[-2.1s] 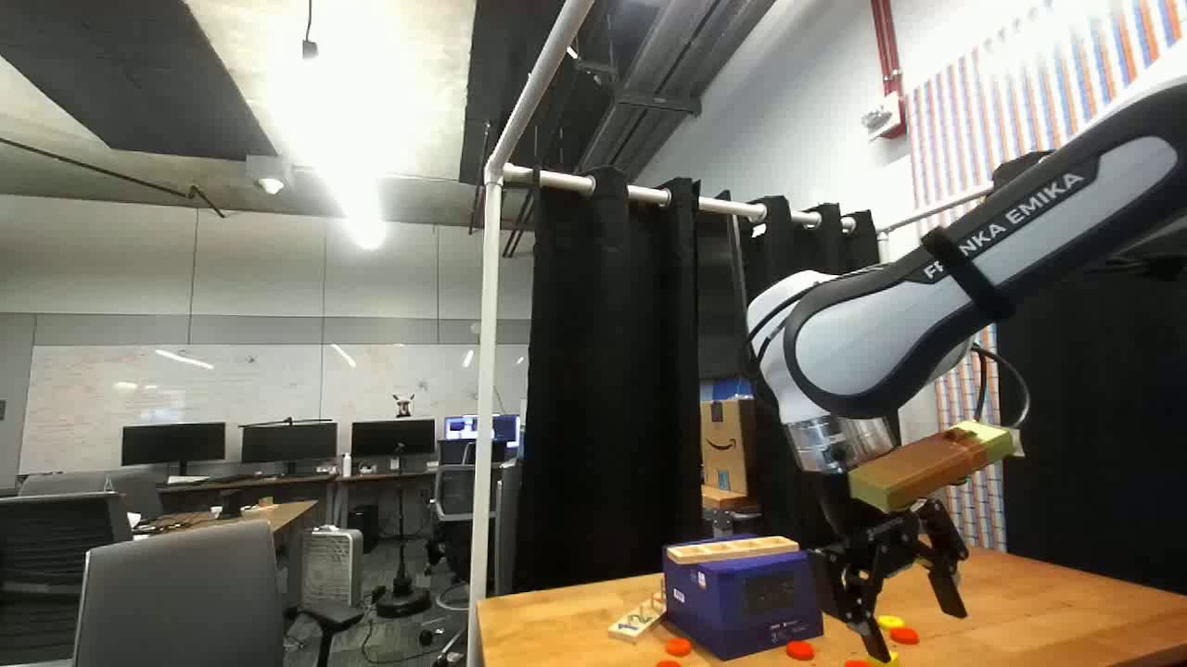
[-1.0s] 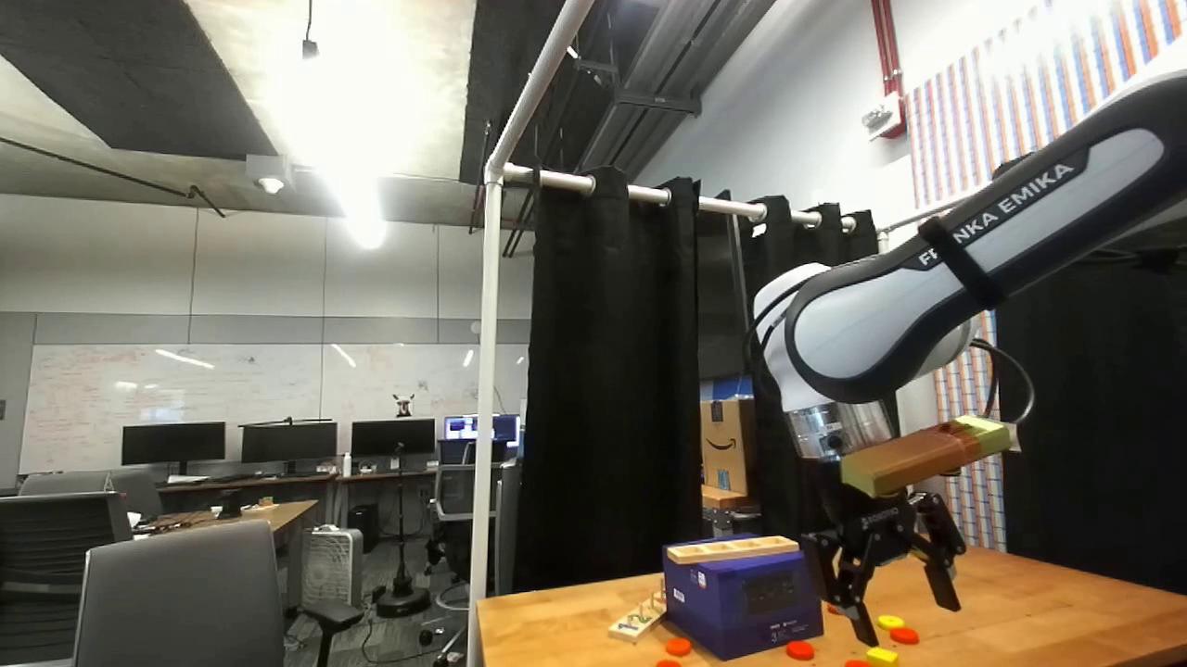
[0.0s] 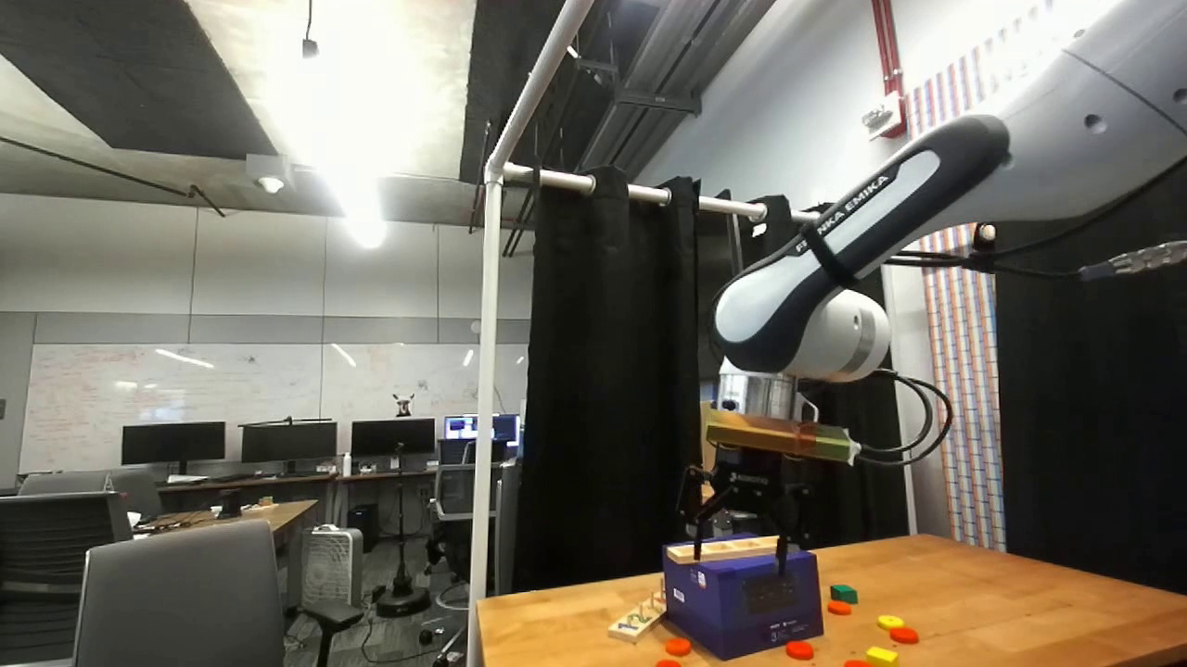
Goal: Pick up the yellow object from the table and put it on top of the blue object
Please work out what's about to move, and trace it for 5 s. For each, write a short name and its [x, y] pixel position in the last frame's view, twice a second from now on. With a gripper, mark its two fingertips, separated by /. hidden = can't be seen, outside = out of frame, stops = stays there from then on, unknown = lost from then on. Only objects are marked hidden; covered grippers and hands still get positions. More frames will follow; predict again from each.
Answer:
yellow block: hidden hidden hidden hidden hidden hidden hidden hidden [781, 557] [766, 462] [759, 456]
gripper: [777, 570]/[701, 557] [790, 624]/[713, 615] outside/[720, 657] outside outside outside outside outside/[755, 665] [797, 555]/[768, 552] [778, 452]/[754, 450] [769, 455]/[747, 455]

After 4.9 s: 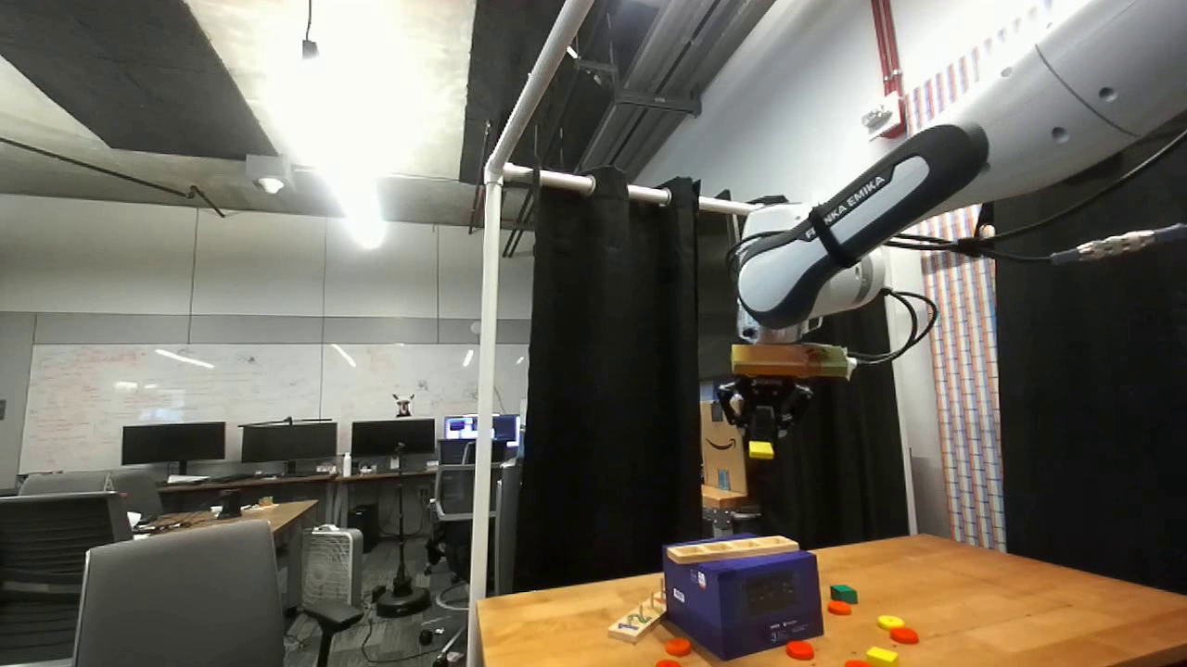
yellow block: [760, 450] [757, 473] [760, 489] [764, 505] [768, 521] [776, 524] [779, 528] [777, 528] [777, 532] [775, 536] [772, 540]
gripper: [772, 447]/[749, 446] [762, 470]/[743, 473] [763, 493]/[745, 495] [770, 516]/[752, 518] [773, 518]/[755, 520] [781, 522]/[763, 524] [785, 526]/[768, 528] [783, 526]/[766, 528] [783, 530]/[766, 531] [782, 531]/[765, 533] [789, 528]/[756, 531]

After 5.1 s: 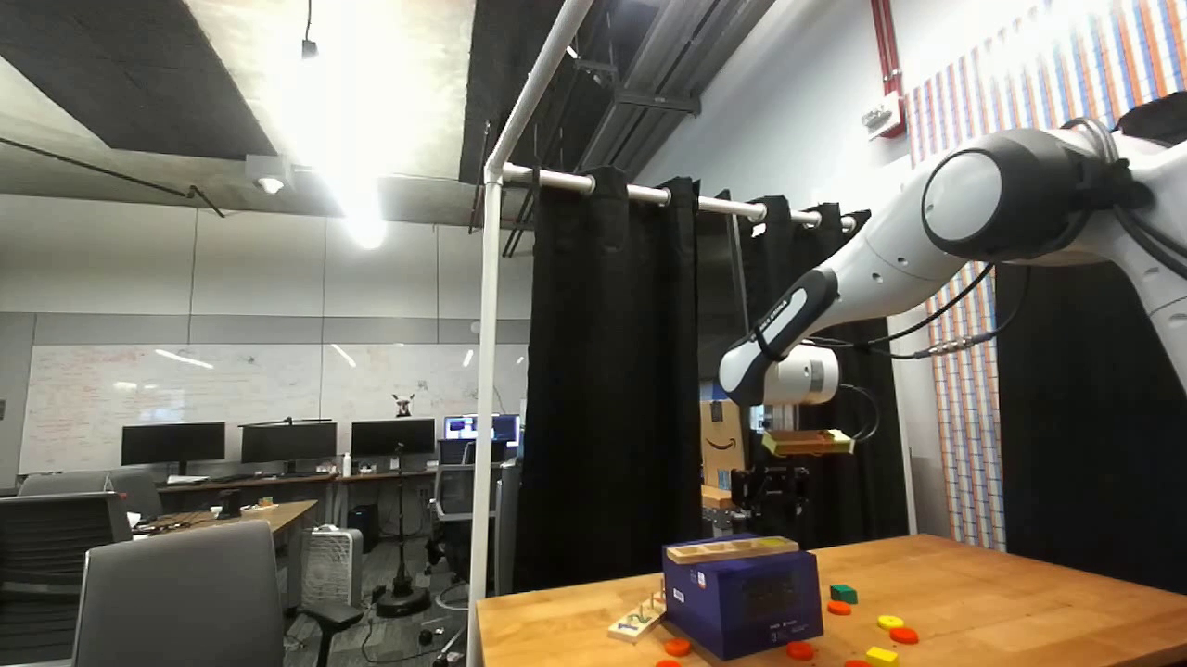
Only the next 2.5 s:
gripper: [791, 527]/[754, 530] [797, 516]/[753, 520] [826, 479]/[775, 481] [886, 507]/[824, 508] [963, 563]/[894, 571] [1013, 546]/[945, 557]

